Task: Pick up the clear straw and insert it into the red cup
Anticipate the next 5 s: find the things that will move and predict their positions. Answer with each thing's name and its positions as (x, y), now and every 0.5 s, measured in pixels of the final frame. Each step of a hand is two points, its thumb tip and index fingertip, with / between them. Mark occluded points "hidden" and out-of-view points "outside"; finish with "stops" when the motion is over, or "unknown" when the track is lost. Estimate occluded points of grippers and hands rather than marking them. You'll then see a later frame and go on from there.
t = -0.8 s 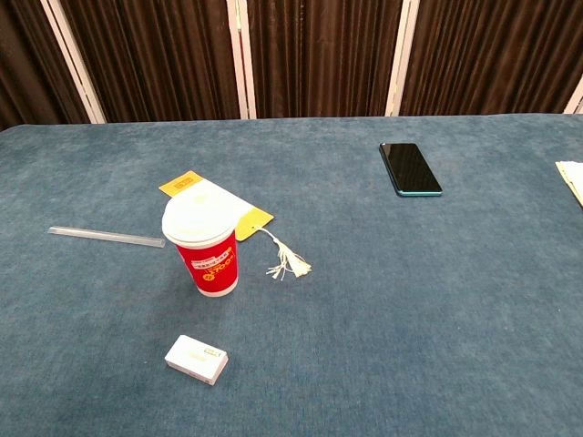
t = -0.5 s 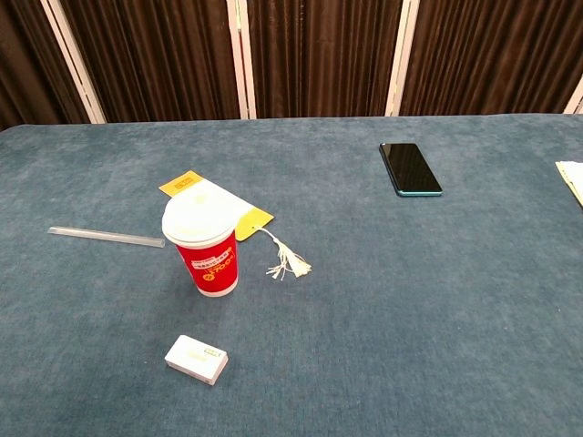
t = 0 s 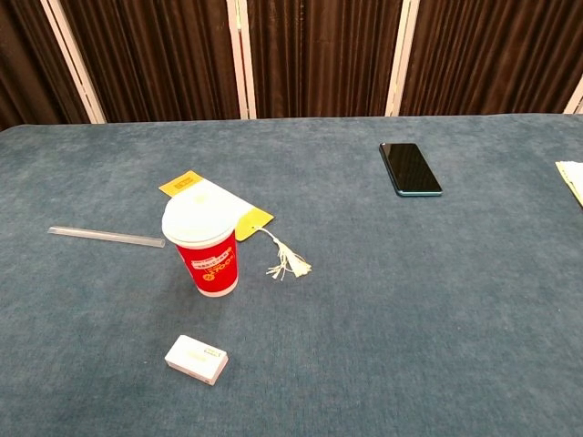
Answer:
clear straw: (107, 237) (107, 237) (107, 237) (107, 237) (107, 237) (107, 237) (107, 237) (108, 238) (118, 201) (135, 148) (169, 80)
robot hand: outside outside outside (51, 229)/(67, 204) (84, 235)/(98, 214) (112, 240)/(123, 224) (116, 243)/(124, 230) (119, 247)/(126, 237) (130, 207)/(135, 196) (145, 150)/(148, 136) (175, 79)/(178, 66)

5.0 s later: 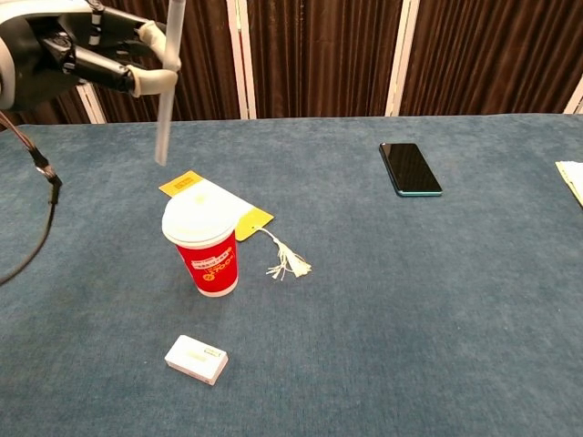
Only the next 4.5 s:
clear straw: (169, 80) (197, 86) (182, 89) (176, 99) (180, 110) (193, 100) (200, 114) (201, 136) (198, 188) (198, 200)
robot hand: (175, 79)/(178, 66) (202, 77)/(204, 63) (187, 81)/(189, 67) (182, 93)/(184, 79) (188, 106)/(189, 92) (200, 97)/(201, 84) (206, 111)/(206, 99) (205, 126)/(213, 108) (197, 127)/(211, 88) (125, 131)/(151, 68)

